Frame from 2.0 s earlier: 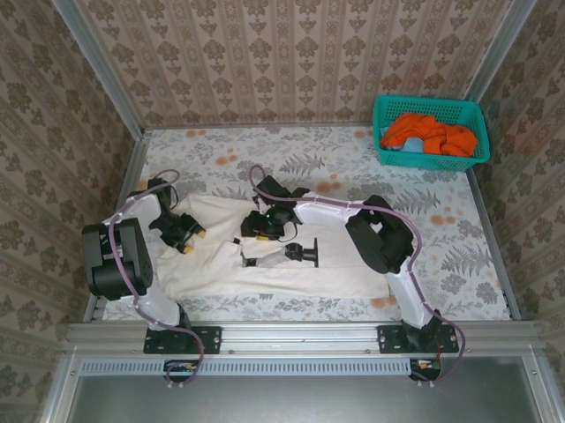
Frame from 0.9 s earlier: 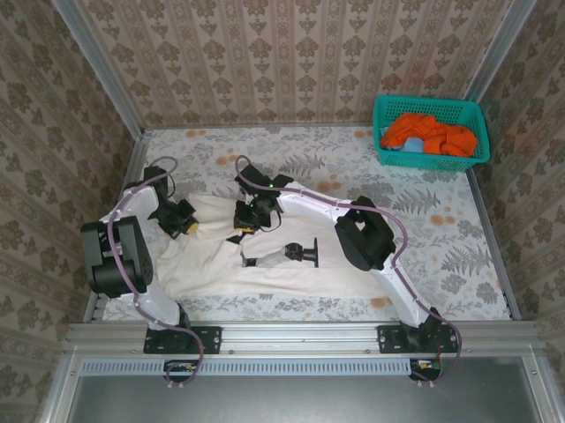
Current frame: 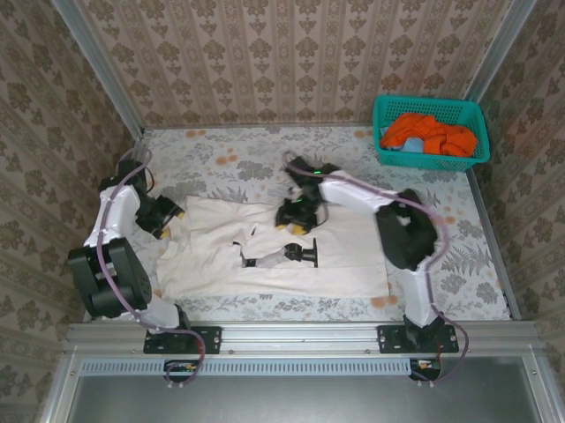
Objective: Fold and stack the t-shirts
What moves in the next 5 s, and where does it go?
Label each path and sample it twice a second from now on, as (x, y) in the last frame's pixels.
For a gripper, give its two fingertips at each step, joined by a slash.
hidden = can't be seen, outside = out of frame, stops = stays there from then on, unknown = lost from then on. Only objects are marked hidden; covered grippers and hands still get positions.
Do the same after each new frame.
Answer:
white printed t-shirt: (269, 249) (271, 247) (272, 244) (272, 241) (274, 237) (301, 220) (320, 219) (304, 218) (277, 219) (267, 221) (267, 221)
robot's left gripper: (169, 232)/(180, 219) (204, 198)/(210, 194) (193, 192)/(201, 188) (193, 188)/(203, 180) (213, 201)/(222, 195) (275, 151)/(284, 143) (306, 150)/(321, 139) (232, 119)/(252, 104) (194, 191)/(211, 177) (229, 177)/(245, 168) (236, 172)/(249, 166)
robot's right gripper: (279, 229)/(292, 233) (352, 203)/(361, 210) (362, 203)/(371, 211) (346, 205)/(360, 213) (331, 230)/(345, 236) (334, 233)/(349, 237) (315, 261)/(330, 261) (281, 259)/(295, 262) (220, 247)/(234, 250) (241, 226)/(258, 229) (310, 175)/(319, 179)

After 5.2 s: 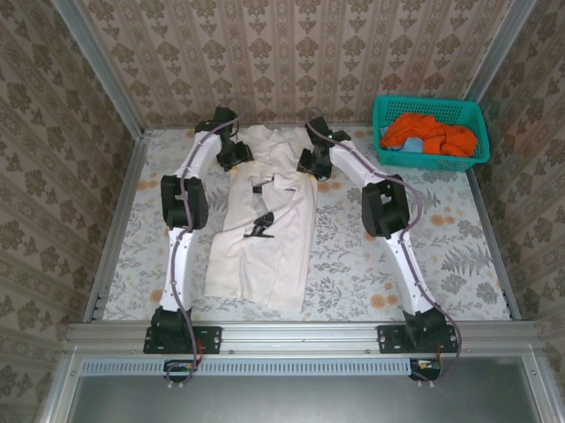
robot's left gripper: (236, 168)/(248, 163) (217, 160)/(236, 149) (196, 164)/(215, 152) (197, 242)/(215, 231) (204, 281)/(219, 272) (199, 297)/(210, 290) (202, 291)/(211, 285) (204, 290)/(211, 285) (203, 291)/(213, 284) (210, 286)/(210, 286) (232, 296)/(232, 296)
robot's right gripper: (302, 171)/(310, 174) (294, 160)/(307, 165) (312, 146)/(331, 149) (342, 168)/(367, 170) (314, 276)/(342, 285) (302, 283)/(316, 288) (298, 290)/(312, 295) (298, 293)/(310, 296) (295, 297)/(306, 300) (304, 299)/(305, 299) (329, 301)/(330, 301)

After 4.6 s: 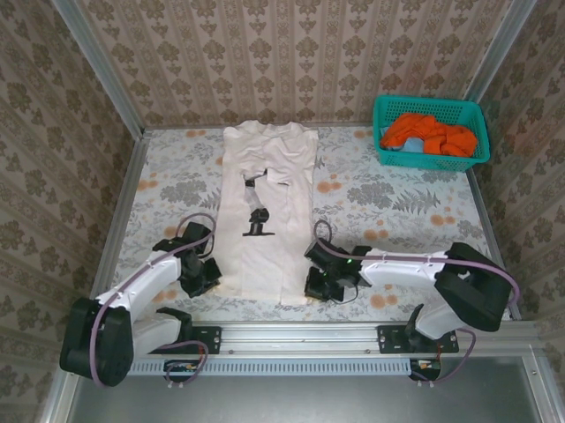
white printed t-shirt: (266, 213) (277, 223) (278, 219) (277, 199) (277, 194) (277, 191) (276, 195) (273, 202) (271, 208) (272, 213) (273, 217)
robot's left gripper: (213, 286)/(213, 286) (232, 301)/(232, 301) (238, 276)/(238, 276) (236, 216)/(236, 216) (237, 202)/(237, 202) (233, 197)/(237, 194) (216, 186)/(227, 176) (249, 236)/(257, 232) (236, 271)/(246, 266) (234, 228)/(243, 224) (232, 229)/(238, 225)
robot's right gripper: (309, 296)/(310, 296) (335, 309)/(335, 310) (327, 280)/(328, 280) (319, 214)/(319, 214) (317, 196)/(317, 197) (316, 186)/(325, 197) (321, 188)/(330, 196) (309, 231)/(312, 234) (314, 260)/(319, 262) (307, 227)/(312, 230) (308, 216)/(310, 218)

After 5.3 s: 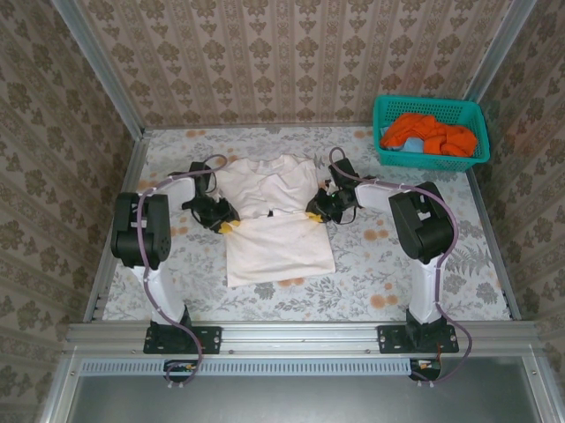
white printed t-shirt: (274, 220) (272, 220) (271, 219) (271, 219) (271, 219) (271, 219) (277, 224) (287, 241) (288, 235) (288, 222) (287, 210)
robot's left gripper: (230, 230)/(237, 225) (214, 217)/(232, 205) (208, 249)/(223, 237) (220, 287)/(230, 278) (224, 288)/(231, 280) (228, 284)/(228, 284) (229, 284)/(229, 284) (236, 299)/(236, 299) (239, 281)/(239, 281) (238, 217)/(238, 217) (249, 172)/(249, 172)
robot's right gripper: (308, 214)/(312, 217) (305, 190)/(319, 202) (321, 235)/(337, 245) (323, 270)/(336, 274) (322, 272)/(334, 275) (326, 272)/(329, 273) (331, 276)/(332, 276) (341, 301)/(341, 301) (343, 290)/(344, 291) (339, 232)/(339, 233) (333, 186)/(333, 186)

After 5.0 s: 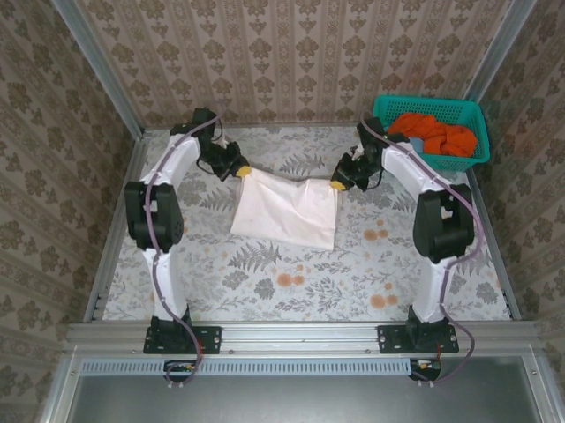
white printed t-shirt: (287, 210) (282, 199) (282, 201) (282, 211) (279, 226) (277, 231) (268, 226) (266, 225) (250, 210) (231, 191) (194, 170)
robot's left gripper: (249, 171)/(249, 171) (233, 168)/(241, 158) (263, 191)/(270, 187) (249, 241)/(257, 238) (231, 231)/(242, 223) (244, 212)/(251, 208) (219, 197)/(233, 187) (212, 213)/(227, 203) (220, 220)/(227, 217) (196, 175)/(197, 175) (152, 163)/(152, 163)
robot's right gripper: (333, 185)/(333, 186) (326, 163)/(338, 173) (297, 214)/(304, 218) (312, 246)/(316, 248) (307, 232)/(315, 236) (305, 200)/(308, 202) (313, 185)/(318, 189) (316, 171)/(324, 176) (324, 191)/(332, 196) (338, 198)/(346, 202) (350, 210)/(360, 215)

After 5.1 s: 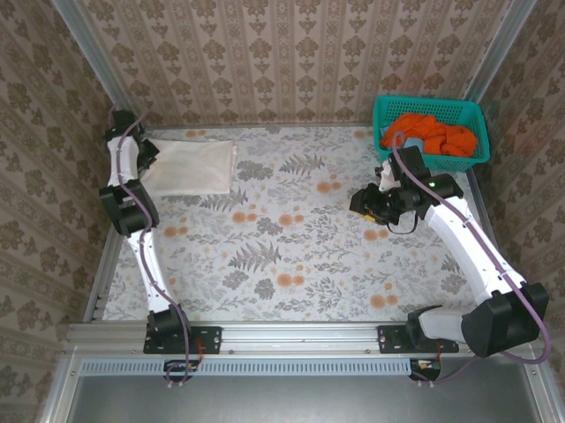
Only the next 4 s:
robot's left gripper: (150, 164)/(150, 164) (143, 169)/(158, 153) (161, 143)/(188, 124) (148, 215)/(178, 199) (140, 246)/(169, 231) (158, 207)/(187, 201) (173, 206)/(202, 205) stops
robot's right gripper: (351, 209)/(361, 214) (351, 206)/(362, 212) (370, 189)/(401, 201) (385, 209)/(418, 215) (387, 215)/(420, 217) (383, 195)/(413, 197) (376, 197)/(407, 197) (378, 192)/(408, 192) (378, 192)/(408, 192)

